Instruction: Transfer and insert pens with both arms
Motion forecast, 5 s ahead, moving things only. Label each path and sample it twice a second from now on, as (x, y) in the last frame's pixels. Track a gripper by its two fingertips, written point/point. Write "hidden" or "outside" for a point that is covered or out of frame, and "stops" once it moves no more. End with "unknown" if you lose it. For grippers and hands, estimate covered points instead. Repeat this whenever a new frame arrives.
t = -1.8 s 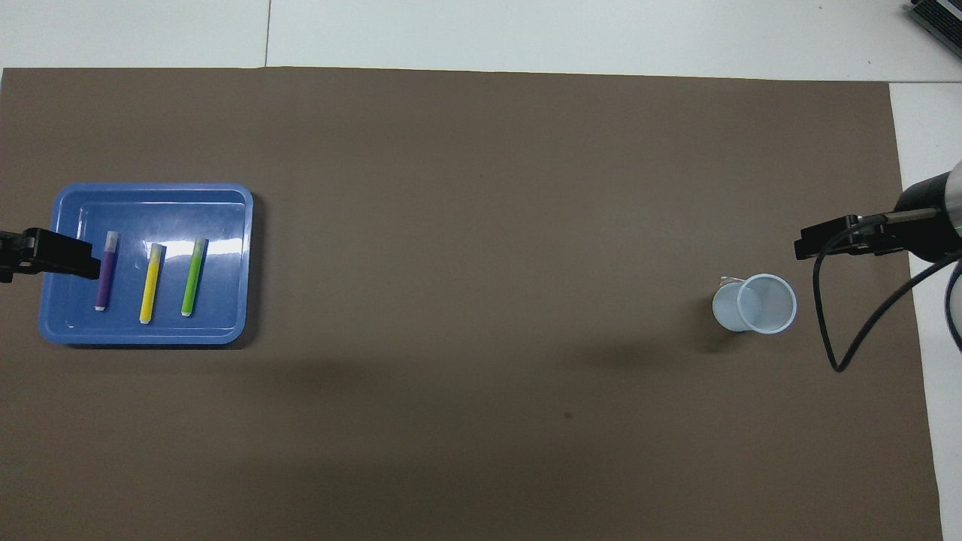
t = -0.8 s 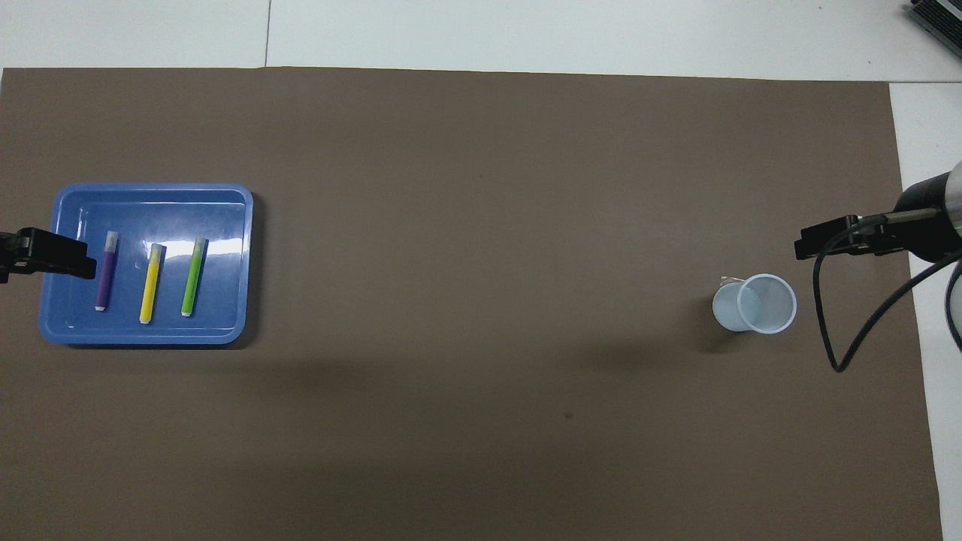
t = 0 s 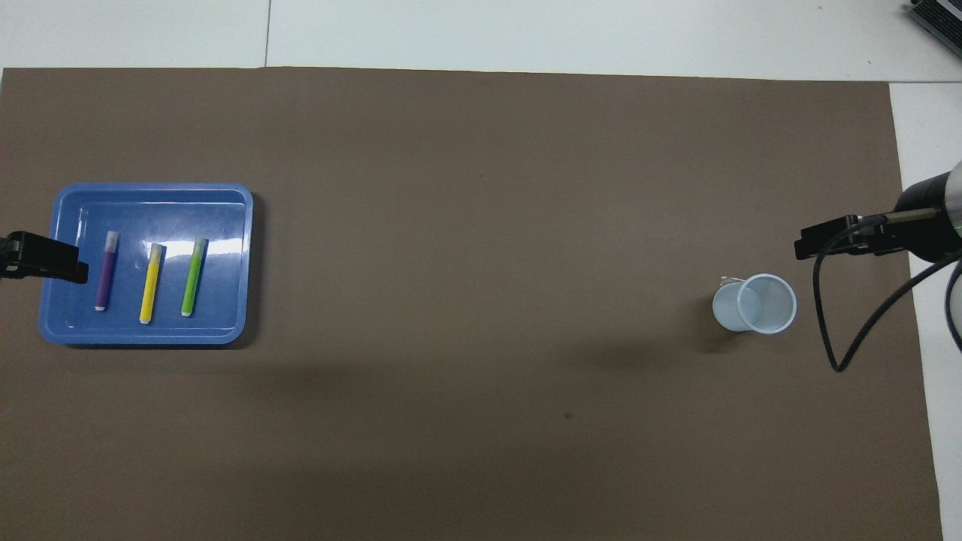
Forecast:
green pen: (194, 277) (194, 277) (194, 277) (194, 277) (194, 277) (194, 277) (196, 277) (194, 273) (183, 263) (192, 255) (226, 245)
robot's left gripper: (73, 272)/outside (91, 291)/(12, 294) (144, 296)/(76, 298) (188, 281)/(131, 279) (212, 274)/(160, 271) (221, 271)/(176, 268) (205, 261)/(192, 260) (202, 256)/(193, 256) (182, 243)/(172, 244) (188, 236)/(178, 241) (225, 228)/(218, 239)

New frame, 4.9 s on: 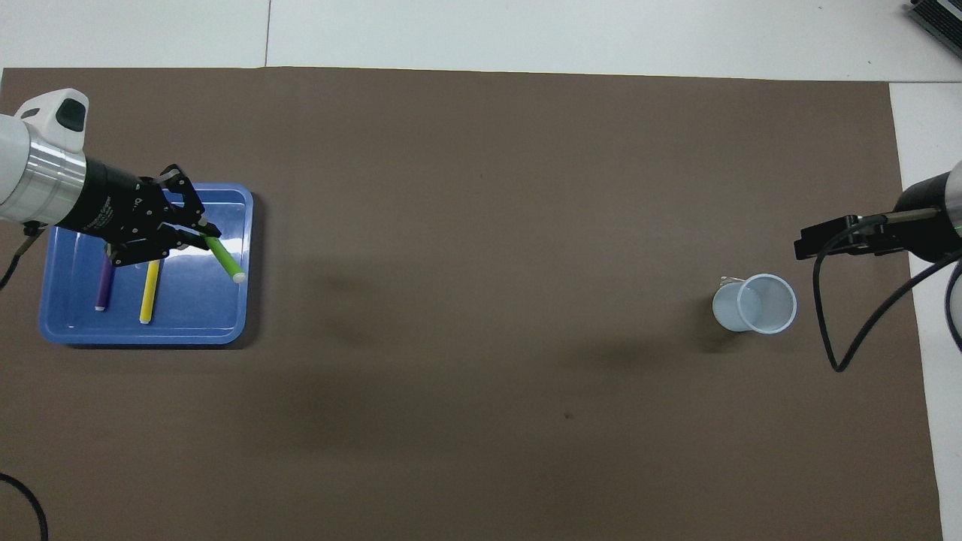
green pen: (215, 248) (253, 238) (291, 253) (320, 279) (340, 307) (352, 319) (358, 325) (358, 326) (361, 329) (363, 331) (369, 333)
robot's left gripper: (212, 230)/(204, 239) (249, 227)/(244, 239) (284, 244)/(281, 257) (315, 272)/(313, 285) (337, 300)/(334, 313) (352, 314)/(349, 327) (353, 320)/(350, 333) (353, 321)/(350, 334) (355, 323)/(352, 336) (356, 325)/(354, 338) (363, 328)/(360, 341)
robot's right gripper: (875, 246)/(802, 249) (869, 246)/(796, 250) (803, 256)/(735, 263) (696, 275)/(633, 262) (551, 299)/(486, 261) (448, 341)/(379, 306) (418, 361)/(347, 343) (421, 342)/(369, 330) (426, 334)/(373, 320) (424, 329)/(377, 316) (399, 323)/(385, 319)

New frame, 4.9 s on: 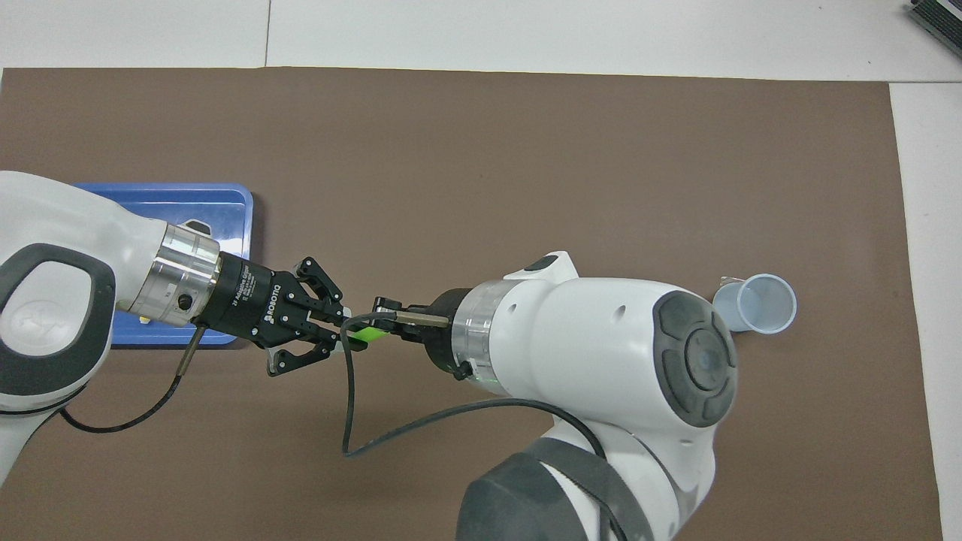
green pen: (368, 334) (389, 329) (476, 309) (644, 306) hidden hidden (773, 305) (768, 299) hidden hidden hidden
robot's left gripper: (362, 329)/(360, 341) (373, 322)/(367, 352) (361, 294)/(348, 371) (332, 303)/(304, 373) (262, 308)/(218, 357) (202, 308)/(147, 329) (168, 298)/(110, 301) (171, 277)/(116, 279) (168, 270)/(116, 269) (179, 266)/(138, 266) (162, 264)/(147, 264)
robot's right gripper: (398, 323)/(384, 320) (407, 320)/(393, 316) (487, 295)/(474, 293) (666, 287)/(653, 291) (778, 277)/(766, 284) (780, 279)/(770, 286) (782, 274)/(753, 294) (807, 260)/(754, 297) (761, 271)/(711, 304) (680, 297)/(624, 319) (646, 310)/(588, 311)

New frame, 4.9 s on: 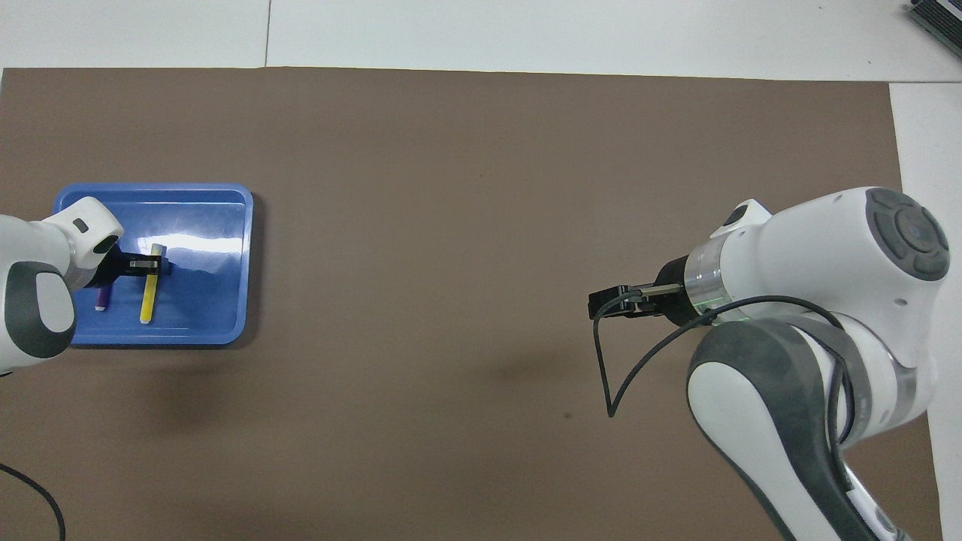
yellow pen: (152, 283) (160, 284) (177, 273) (225, 267) (284, 281) (323, 292) (354, 303) (370, 312) (374, 316) stops
robot's left gripper: (165, 265)/(143, 265) (163, 264)/(153, 264) (176, 254)/(167, 256) (226, 247)/(218, 254) (283, 268)/(276, 279) (321, 281)/(317, 294) (346, 302)/(344, 314) (363, 310)/(361, 323) stops
robot's right gripper: (651, 308)/(593, 311) (615, 295)/(559, 278) (584, 301)/(533, 270) (529, 324)/(475, 292) (478, 330)/(422, 298) (418, 346)/(355, 324) (411, 328)/(353, 314) (404, 309)/(359, 296) (405, 298)/(366, 286) (399, 302)/(363, 292) (385, 300)/(373, 297)

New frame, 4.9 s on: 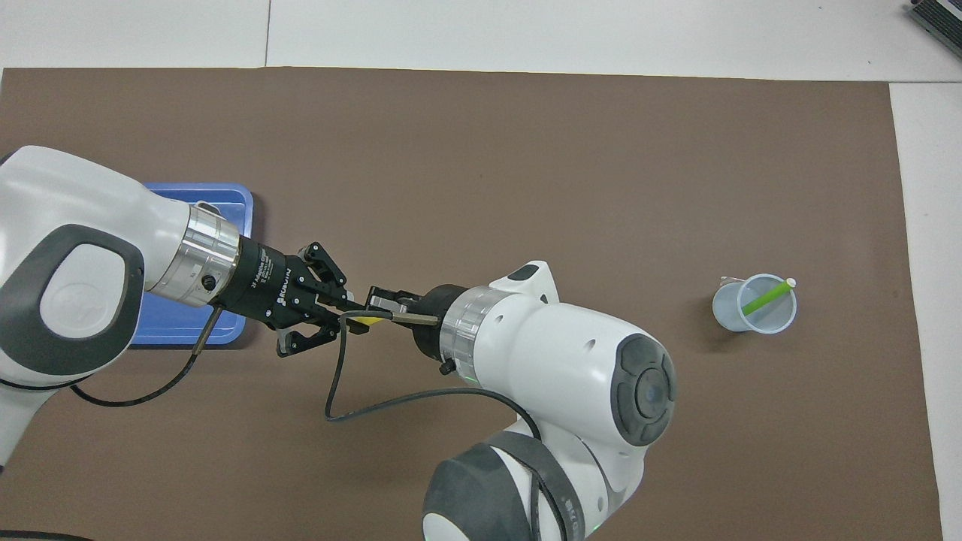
yellow pen: (371, 319) (372, 324) (402, 324) (538, 307) (688, 304) hidden hidden hidden hidden hidden hidden
robot's left gripper: (363, 312)/(361, 325) (363, 307)/(360, 328) (351, 269)/(342, 341) (329, 287)/(308, 354) (269, 302)/(242, 367) (220, 338)/(182, 393) (187, 364)/(136, 390) (128, 341)/(70, 348) (100, 318)/(38, 316) (105, 298)/(47, 295) (122, 285)/(69, 282)
robot's right gripper: (385, 300)/(373, 297) (385, 301)/(373, 298) (398, 309)/(386, 307) (540, 289)/(530, 291) (705, 278)/(694, 284) (764, 274)/(756, 282) (760, 290)/(752, 298) (763, 291)/(745, 309) (752, 266)/(707, 302) (663, 258)/(608, 267) (604, 273)/(552, 262)

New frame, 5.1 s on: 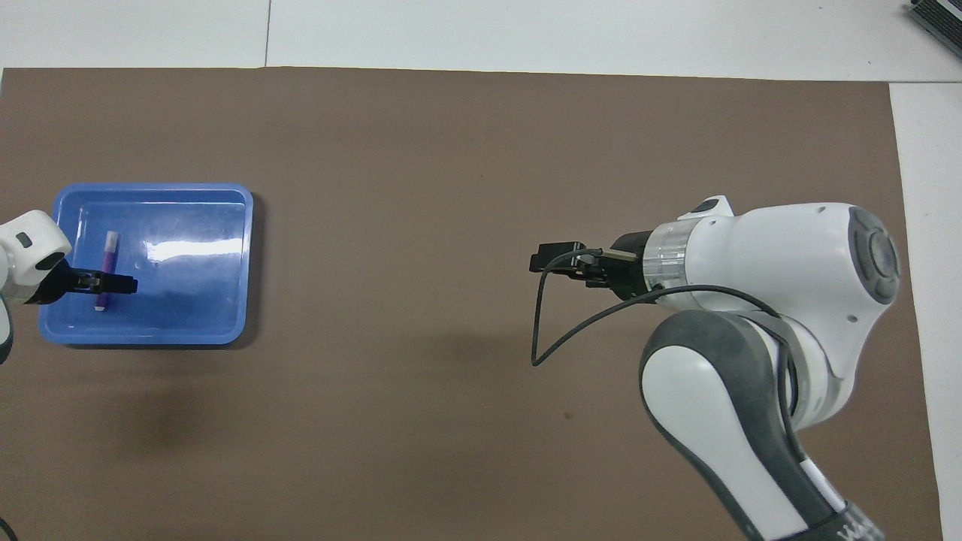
purple pen: (107, 270) (107, 270) (111, 270) (117, 269) (137, 258) (185, 253) (240, 265) (293, 282) (334, 300) (353, 311) (356, 314)
robot's left gripper: (127, 283)/(74, 280) (137, 277)/(86, 272) (130, 270)/(98, 267) (120, 265)/(111, 264) (139, 253)/(129, 254) (190, 244)/(181, 250) (243, 255)/(236, 265) (303, 275)/(299, 286) (335, 295)/(334, 307) (349, 309)/(348, 320) (353, 312)/(352, 323)
robot's right gripper: (587, 278)/(535, 264) (499, 315)/(445, 289) (487, 326)/(432, 299) (506, 311)/(455, 278) (505, 301)/(454, 268) (493, 309)/(440, 278) (474, 322)/(419, 295) (445, 337)/(385, 314) (421, 336)/(358, 317) (411, 318)/(354, 302) (396, 318)/(356, 310)

